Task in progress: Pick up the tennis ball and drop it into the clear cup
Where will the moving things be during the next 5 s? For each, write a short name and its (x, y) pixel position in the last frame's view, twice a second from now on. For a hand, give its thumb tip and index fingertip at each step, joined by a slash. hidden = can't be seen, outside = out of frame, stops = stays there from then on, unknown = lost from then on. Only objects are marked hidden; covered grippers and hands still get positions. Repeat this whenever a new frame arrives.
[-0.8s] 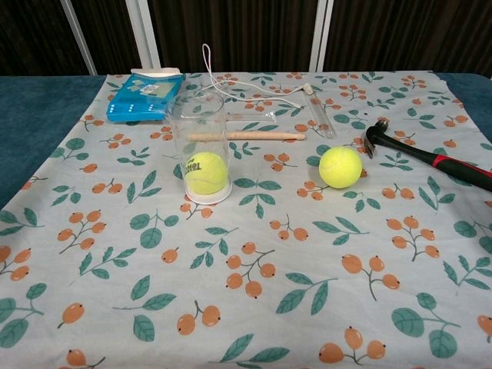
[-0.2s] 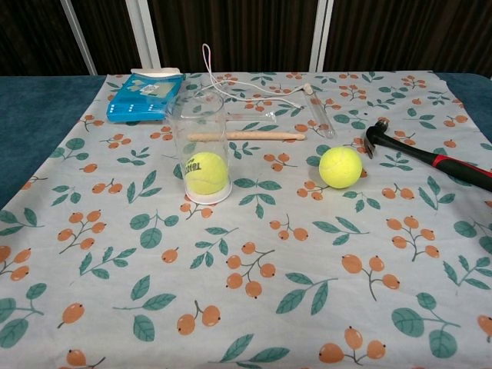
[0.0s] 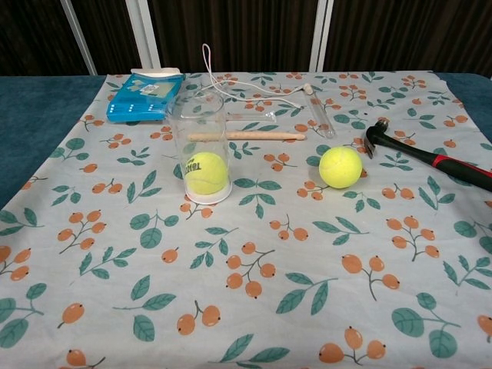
yellow tennis ball: (341, 167) (341, 167) (341, 167) (341, 167) (341, 167) (341, 167) (341, 167) (339, 164) (341, 137) (331, 75) (276, 40)
five-fingered robot hand: outside outside (470, 184)/(421, 98) (351, 182)/(324, 111) (324, 182)/(309, 116) (341, 185)/(327, 122) (338, 187)/(325, 139) (337, 180)/(328, 143) (338, 151)/(332, 118) (329, 91)/(322, 52) (274, 57)/(270, 13)

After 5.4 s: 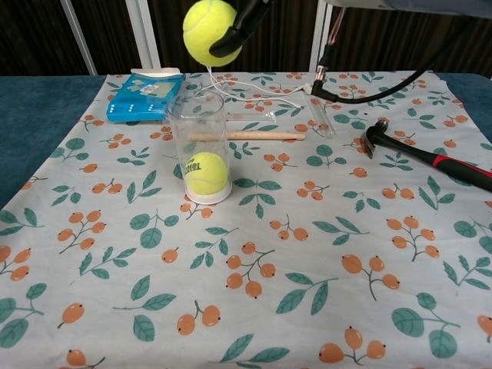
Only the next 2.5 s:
yellow tennis ball: (213, 32) (192, 59) (197, 103) (200, 137) stops
five-fingered robot hand: (211, 52)/(211, 4) (190, 78)/(184, 31) (203, 81)/(191, 37) (214, 75)/(201, 31) outside outside

